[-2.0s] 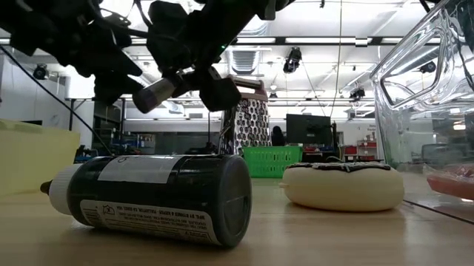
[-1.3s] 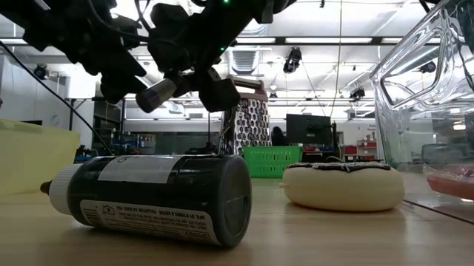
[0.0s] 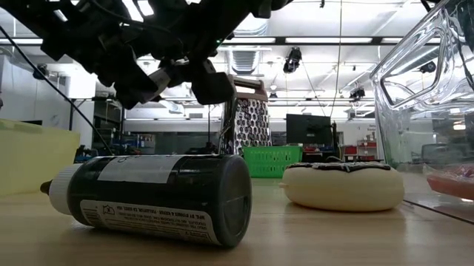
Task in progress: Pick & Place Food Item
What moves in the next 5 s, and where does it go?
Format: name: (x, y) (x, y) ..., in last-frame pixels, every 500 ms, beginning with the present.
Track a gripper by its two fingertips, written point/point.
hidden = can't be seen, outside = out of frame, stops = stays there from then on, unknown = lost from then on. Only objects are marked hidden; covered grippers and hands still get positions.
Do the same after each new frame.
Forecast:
purple squeeze bottle with white cap: (156, 83) (154, 67) (152, 55) (151, 58) (158, 66) (179, 71) (183, 72) (183, 68) (183, 69) (183, 69) (171, 67)
robot's left gripper: (160, 98)/(157, 91) (167, 62)/(163, 57) (160, 71)/(157, 68) (159, 78)/(156, 75) (166, 86)/(163, 83) (186, 89)/(184, 87) (190, 90)/(188, 87) (191, 88)/(189, 85) (190, 88)/(188, 85) (190, 89)/(188, 86) (179, 87)/(176, 84)
robot's right gripper: (169, 81)/(164, 69) (167, 30)/(168, 12) outside (185, 14)/(182, 22) (189, 24)/(187, 31) (193, 32)/(190, 40) (194, 43)/(191, 50) (192, 51)/(189, 57) (190, 52)/(189, 55) (190, 52)/(188, 55) (191, 39)/(188, 48)

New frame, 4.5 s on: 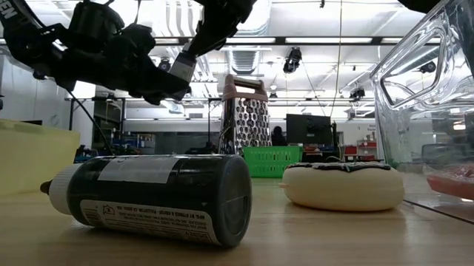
purple squeeze bottle with white cap: (183, 69) (171, 67) (132, 58) (94, 43) (61, 42) (33, 38) (7, 33) hidden hidden hidden hidden
robot's left gripper: (190, 89)/(188, 86) (179, 87)/(176, 84) (142, 78)/(138, 75) (105, 68)/(99, 64) (68, 64)/(58, 58) (48, 71)/(33, 62) outside outside outside outside outside
robot's right gripper: (190, 52)/(188, 55) (191, 39)/(188, 48) outside/(161, 4) outside outside outside outside outside/(131, 3) outside/(134, 5) outside/(133, 3) outside

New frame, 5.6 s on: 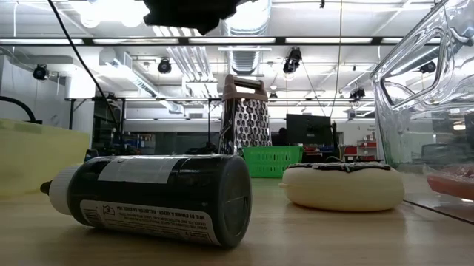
robot's left gripper: outside (32, 48)/outside (97, 62)/(90, 59) (119, 55)/(110, 47) (137, 72)/(132, 67) (146, 88)/(142, 85) (153, 105)/(155, 102) (159, 122)/(165, 122) (158, 134)/(164, 135) (151, 146)/(157, 146) (144, 152)/(150, 154)
robot's right gripper: (148, 3)/(146, 18) (170, 67)/(171, 68) (159, 57)/(160, 59) (172, 12)/(170, 18) outside (282, 2)/(271, 13) (280, 17)/(271, 26) stops

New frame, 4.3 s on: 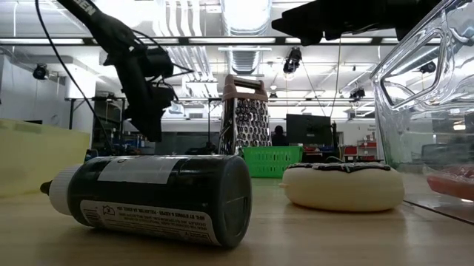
orange toy donut: hidden hidden hidden hidden hidden (143, 154) (164, 116) (182, 75) (181, 42) (180, 27) (188, 30)
robot's left gripper: (153, 141)/(160, 141) (148, 150)/(154, 151) (140, 157)/(146, 159) (141, 163)/(146, 166) (140, 164)/(143, 165) (144, 153)/(144, 153) (160, 115)/(160, 115) (181, 64)/(181, 64) (175, 35)/(175, 35) (164, 16)/(164, 16) (174, 28)/(174, 28)
robot's right gripper: (281, 18)/(271, 26) (281, 18)/(271, 26) (281, 17)/(271, 25) (281, 16)/(271, 24) (280, 16)/(271, 24) (280, 16)/(271, 24) (280, 15)/(271, 23) (282, 5)/(271, 14) (267, 17)/(258, 27) (233, 28)/(224, 39) (228, 27)/(219, 38)

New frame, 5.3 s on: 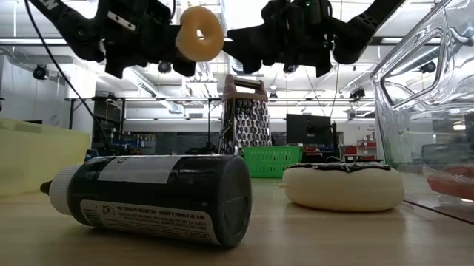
orange toy donut: (199, 34) (208, 38) (210, 38) (211, 38) (210, 37) (208, 37) (209, 54) (217, 74) (239, 94) (261, 111) (270, 120)
robot's left gripper: (185, 31)/(185, 31) (195, 36)/(195, 36) (197, 35)/(197, 35) (199, 36)/(199, 36) (199, 37)/(199, 37) (193, 29)/(189, 26) (187, 41)/(181, 34) (187, 70)/(184, 64) (187, 68)/(184, 62) (187, 67)/(184, 62) (186, 64)/(185, 60)
robot's right gripper: (226, 34)/(219, 44) (227, 33)/(218, 44) (223, 28)/(214, 39) (217, 31)/(212, 41) (212, 36)/(212, 36) (211, 37)/(211, 37) (211, 42)/(211, 42) (217, 74)/(217, 74) (242, 88)/(242, 88) (264, 110)/(264, 109) (270, 116)/(271, 116)

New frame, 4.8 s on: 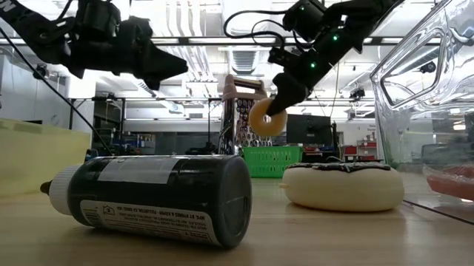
orange toy donut: (268, 117) (274, 123) (276, 125) (272, 126) (272, 135) (271, 144) (271, 151) hidden hidden hidden hidden
robot's left gripper: (188, 68)/(186, 64) (176, 48)/(175, 43) (156, 26)/(154, 20) (154, 24)/(152, 18) (154, 23)/(152, 17) (153, 22)/(151, 16) (153, 22)/(151, 16) (153, 22)/(151, 16) (153, 22)/(151, 16) (154, 30)/(151, 24) (151, 39)/(146, 32)
robot's right gripper: (269, 114)/(269, 114) (275, 119)/(275, 119) (276, 121)/(276, 120) (273, 122)/(273, 122) (277, 129)/(278, 129) (270, 144)/(270, 144) (271, 151)/(271, 151) (274, 152)/(278, 151) (264, 142)/(271, 141) (261, 131)/(264, 130) (253, 106)/(246, 112)

